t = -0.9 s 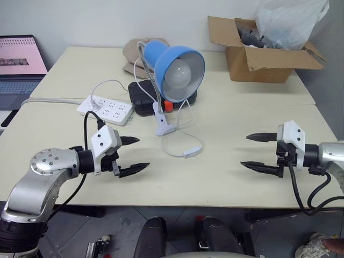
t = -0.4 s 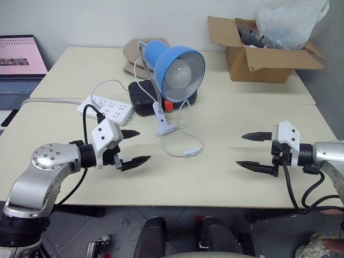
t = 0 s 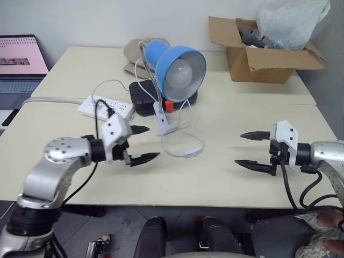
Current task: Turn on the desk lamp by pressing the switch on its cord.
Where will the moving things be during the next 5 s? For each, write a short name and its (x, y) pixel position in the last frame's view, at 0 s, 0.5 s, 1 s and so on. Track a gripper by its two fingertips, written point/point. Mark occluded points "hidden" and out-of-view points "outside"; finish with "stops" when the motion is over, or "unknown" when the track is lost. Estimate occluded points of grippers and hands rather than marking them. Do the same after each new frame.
left gripper: (150, 129)/(160, 153) (176, 141)/(182, 164) (185, 143)/(190, 164) (188, 149)/(191, 160) (186, 150)/(188, 158) (184, 150)/(186, 157) stops
right gripper: (240, 136)/(234, 161) (241, 140)/(232, 161) (233, 148)/(224, 170) (232, 147)/(223, 171) (227, 142)/(220, 168) (210, 140)/(205, 168) (192, 143)/(189, 168) (190, 143)/(189, 165) (191, 147)/(191, 161) (192, 144)/(192, 164) (193, 141)/(193, 166)

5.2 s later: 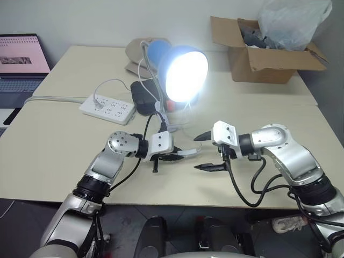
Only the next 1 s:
white inline cord switch: (187, 153) (192, 148) (193, 148)
left gripper: (182, 150)/(184, 157) (188, 145)/(190, 153) (175, 138)/(177, 155)
right gripper: (193, 140)/(193, 167) (214, 143)/(209, 169) (222, 141)/(215, 166)

